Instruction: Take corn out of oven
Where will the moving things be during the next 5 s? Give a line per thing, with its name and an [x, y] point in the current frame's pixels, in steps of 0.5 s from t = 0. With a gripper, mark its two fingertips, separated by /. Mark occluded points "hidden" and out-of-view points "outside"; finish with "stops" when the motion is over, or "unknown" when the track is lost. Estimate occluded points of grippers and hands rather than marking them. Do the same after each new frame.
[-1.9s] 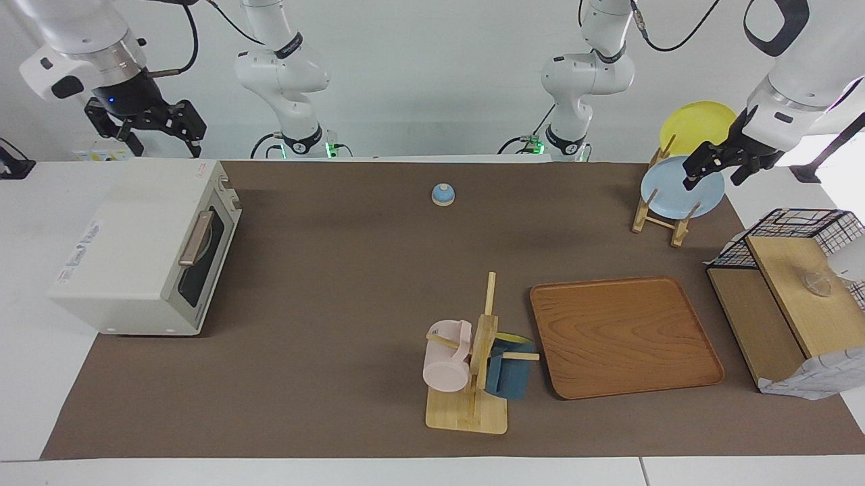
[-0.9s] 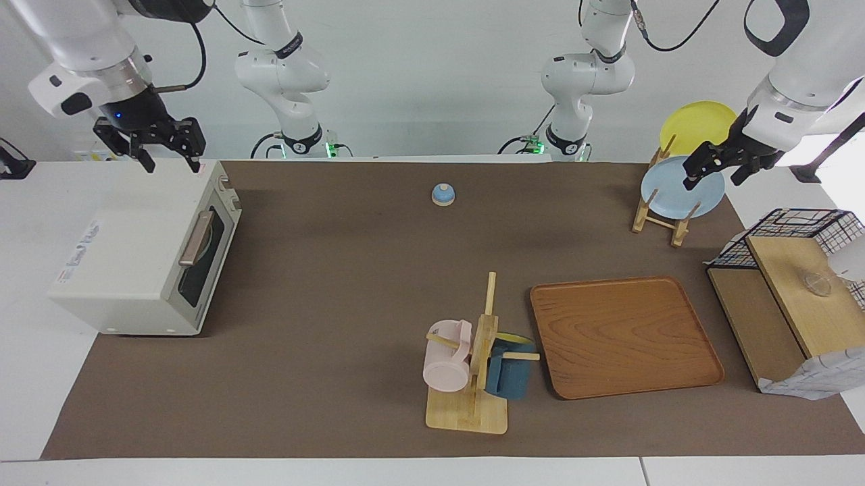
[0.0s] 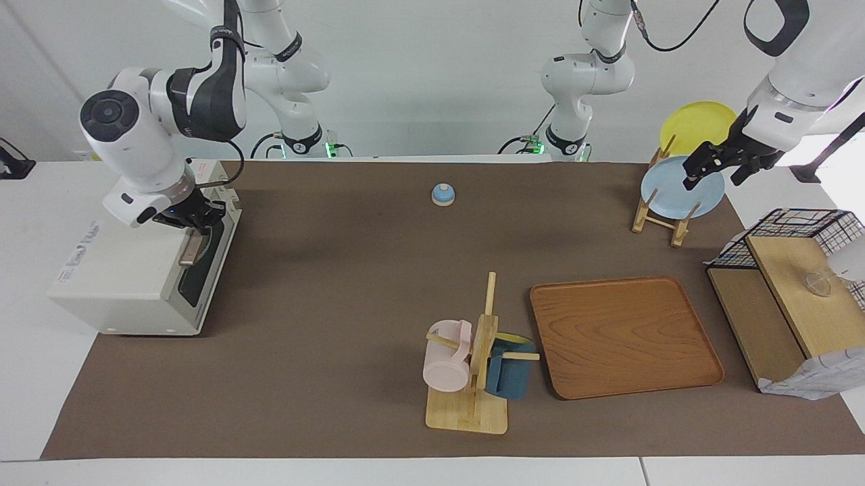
oven door with glass window: [205, 252] [209, 255] [213, 257] [240, 270] [247, 277] stops
pale green plate: hidden hidden [193, 247] [194, 247] [199, 247] [199, 247] [206, 249] [209, 251] [218, 253] [281, 254] [391, 264]
yellow corn cob: hidden hidden [193, 242] [199, 242] [210, 243] [210, 243] [212, 247] [213, 249] [223, 250] [282, 249] [392, 262]
robot's right gripper: [204, 231]/[205, 231] [197, 230]/[197, 230] [224, 241]/[224, 241] [277, 282]/[277, 282] [285, 296]/[286, 296] [292, 296]/[305, 295] [253, 249]/[269, 249] [233, 248]/[254, 249] [247, 248]/[249, 248] [303, 243]/[305, 243] [443, 260]/[444, 261]

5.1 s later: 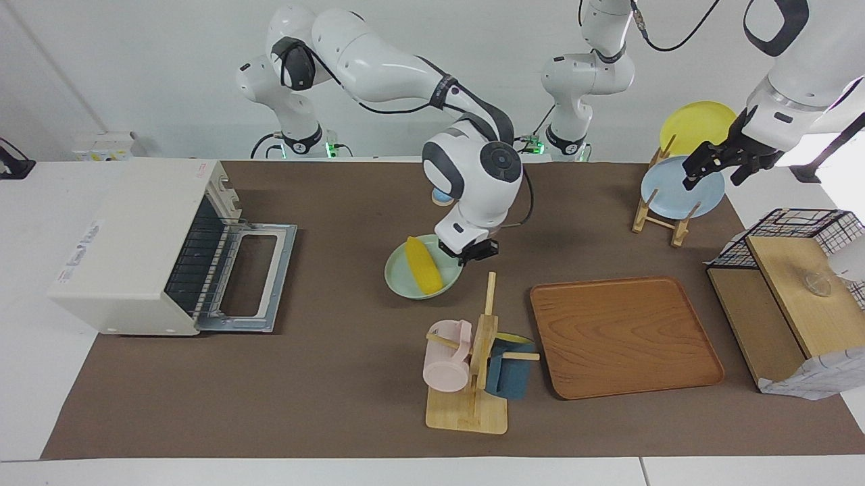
oven door with glass window: [247, 277] [247, 277] [247, 277] [247, 277] [247, 277] [245, 275] [241, 272] [226, 262] [212, 255] stops
pale green plate: [422, 267] [449, 277] stops
yellow corn cob: [423, 266] [457, 275] [456, 277] [456, 277] [458, 278] [517, 292] [589, 309] [628, 325] [631, 332] stops
robot's left gripper: [690, 186]/[735, 181] [692, 186]/[736, 181] [621, 226]/[658, 217] [462, 260]/[496, 251] [444, 282]/[472, 274] [455, 282]/[474, 275] [574, 314]/[594, 308] [622, 340]/[642, 335] [616, 341]/[640, 336] [627, 306]/[664, 297] [679, 202]/[723, 195]
robot's right gripper: [464, 266]/[465, 266] [479, 272]/[496, 275] [385, 258]/[426, 265] [313, 272]/[327, 273] [299, 276]/[300, 276] [289, 277]/[289, 277] [282, 269]/[283, 269] [237, 242]/[237, 242] [198, 235]/[207, 233] [165, 187]/[215, 184] [136, 146]/[190, 150]

